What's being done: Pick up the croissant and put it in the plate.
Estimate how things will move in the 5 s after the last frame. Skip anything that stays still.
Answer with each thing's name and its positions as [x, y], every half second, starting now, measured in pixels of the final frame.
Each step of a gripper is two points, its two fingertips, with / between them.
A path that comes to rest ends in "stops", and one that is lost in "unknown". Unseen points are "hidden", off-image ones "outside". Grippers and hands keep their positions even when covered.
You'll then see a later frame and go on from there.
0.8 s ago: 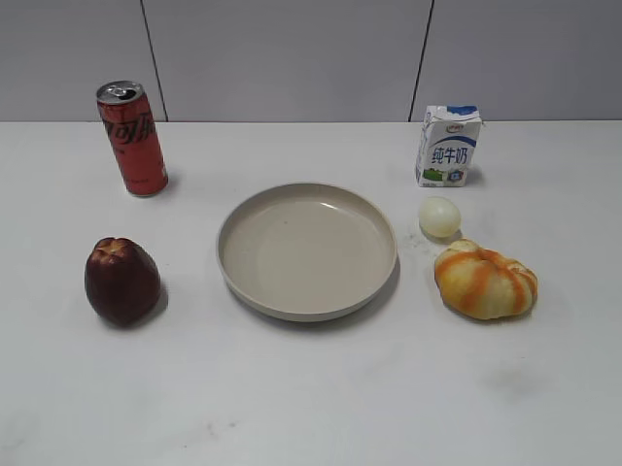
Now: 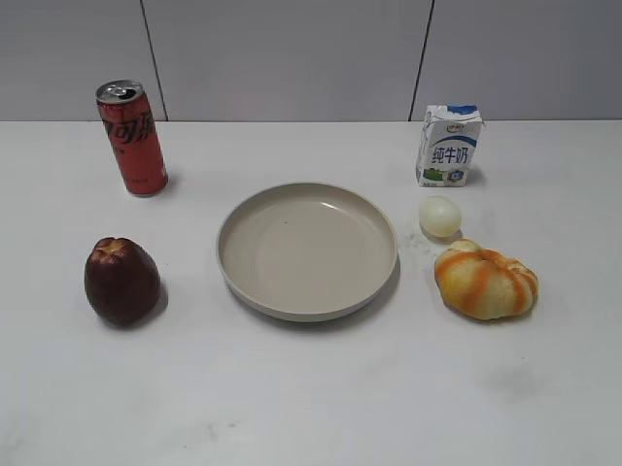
orange-striped croissant: [485, 280] [485, 280] [485, 280] [485, 280] [486, 274] [468, 226] [390, 183] [301, 229] [306, 247] stops
robot's right gripper: outside outside [563, 256]/[570, 208] [500, 294]/[498, 247] [488, 305]/[487, 273] [503, 248]/[502, 231] [366, 166]/[364, 149] [315, 244]/[311, 229] [318, 267]/[310, 221] [312, 218]/[314, 172] [425, 108]/[457, 88]

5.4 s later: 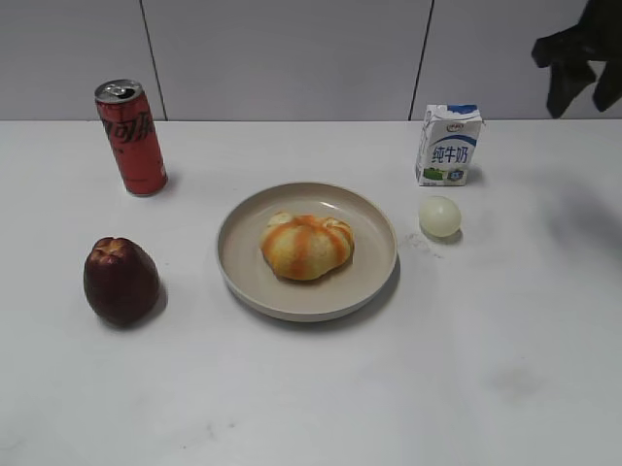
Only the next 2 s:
robot's right gripper: [557, 103]/[596, 97] outside outside outside outside

